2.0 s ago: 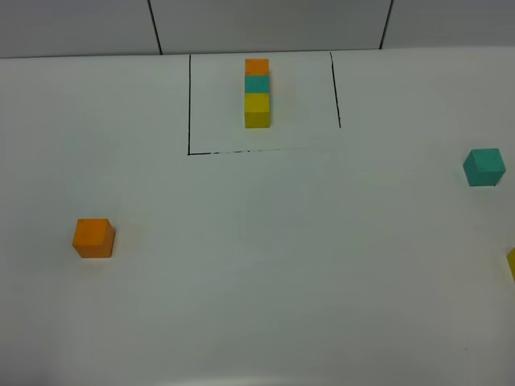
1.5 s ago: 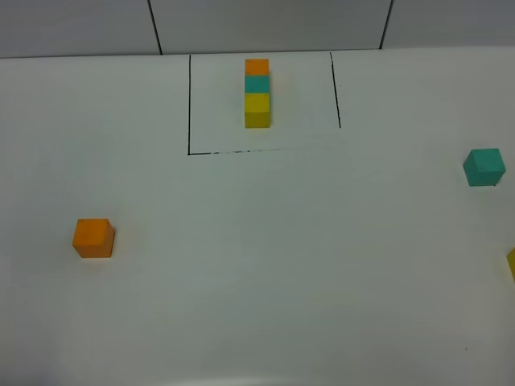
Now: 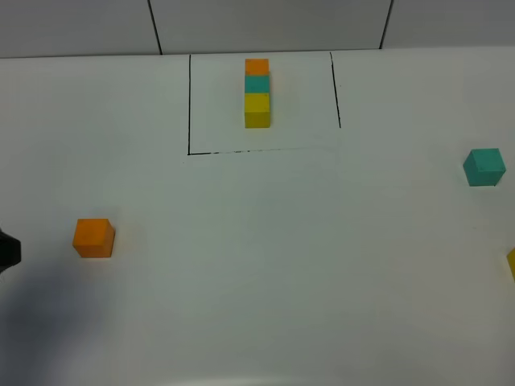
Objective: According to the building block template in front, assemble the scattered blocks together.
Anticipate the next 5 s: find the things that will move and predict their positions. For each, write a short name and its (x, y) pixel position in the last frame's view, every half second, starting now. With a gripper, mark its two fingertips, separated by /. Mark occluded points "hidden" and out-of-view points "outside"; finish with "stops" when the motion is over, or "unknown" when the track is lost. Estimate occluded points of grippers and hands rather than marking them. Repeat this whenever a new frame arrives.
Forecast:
orange cube: (94, 238) (94, 238) (94, 238) (94, 238) (94, 238) (101, 222) (115, 191) (138, 158) (187, 167) (230, 164) (261, 159)
left gripper: (18, 261)/(0, 270) (73, 235)/(4, 240) (99, 240)/(30, 248) (116, 234)/(52, 242) (122, 239)/(63, 244) (128, 227)/(78, 226) (134, 198)/(99, 189) (149, 166)/(126, 151) (197, 176)/(179, 156) (237, 175)/(225, 153) (268, 175)/(258, 150)

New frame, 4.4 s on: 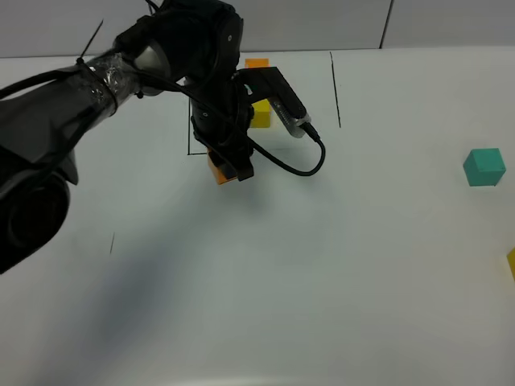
orange cube: (223, 166) (259, 157) (265, 171) stops
left gripper: (230, 176)/(217, 154) (267, 172)/(256, 148) (269, 188)/(263, 161) (266, 191)/(265, 162) (264, 191)/(265, 162) (264, 198)/(266, 159) (269, 199)/(265, 149) (270, 152)/(256, 111) (212, 102)/(185, 72) (132, 89)/(103, 68) (64, 78)/(34, 64)

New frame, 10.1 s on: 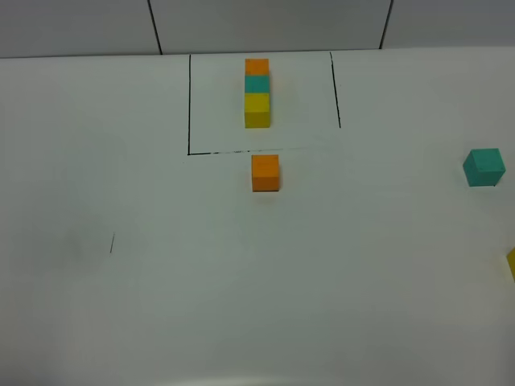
teal cube: (484, 167) (484, 167) (484, 167) (484, 167) (484, 167) (484, 167) (482, 167) (447, 167) (413, 167) (373, 174) (335, 165)
right gripper: outside outside (487, 185)/(513, 179) (472, 180)/(513, 173) (457, 175)/(513, 167) (461, 178)/(513, 171) (466, 182)/(508, 178) (443, 183)/(463, 169) (419, 184)/(418, 160) (386, 189)/(381, 164) (347, 180)/(341, 155)

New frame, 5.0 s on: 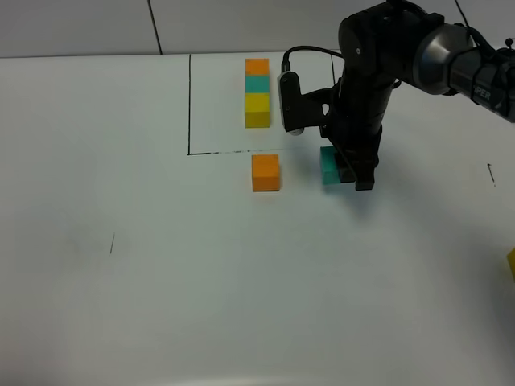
teal cube: (335, 165) (318, 166) (314, 167) (305, 166) (296, 166) (293, 171) stops
right gripper: (347, 180)/(341, 155) (328, 181)/(323, 156) (323, 183)/(319, 157) (314, 181)/(310, 156) (306, 181)/(302, 156) (304, 187)/(300, 161) (303, 187)/(299, 162) (303, 187)/(299, 162) (300, 196)/(299, 156) (323, 196)/(326, 156) (397, 228)/(408, 203)

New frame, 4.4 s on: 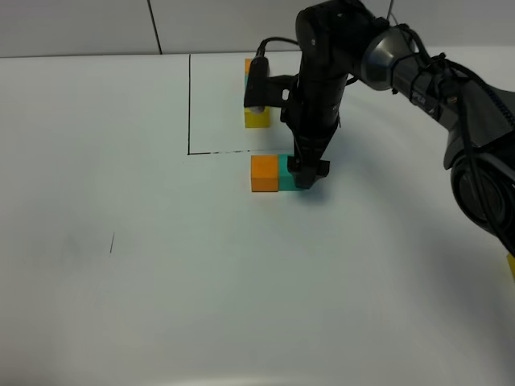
yellow cube: (513, 265) (513, 265) (513, 265) (513, 265) (513, 265) (495, 244) (445, 204) (397, 186) (350, 168) (340, 165) (335, 170)
right gripper: (303, 187)/(303, 142) (376, 219)/(385, 190) (450, 251)/(468, 238) (493, 271)/(513, 266) (501, 275)/(513, 264) (495, 260)/(498, 237) (450, 221)/(452, 195) (407, 202)/(405, 177) (364, 183)/(357, 159) (352, 179)/(347, 155) (346, 184)/(342, 160)

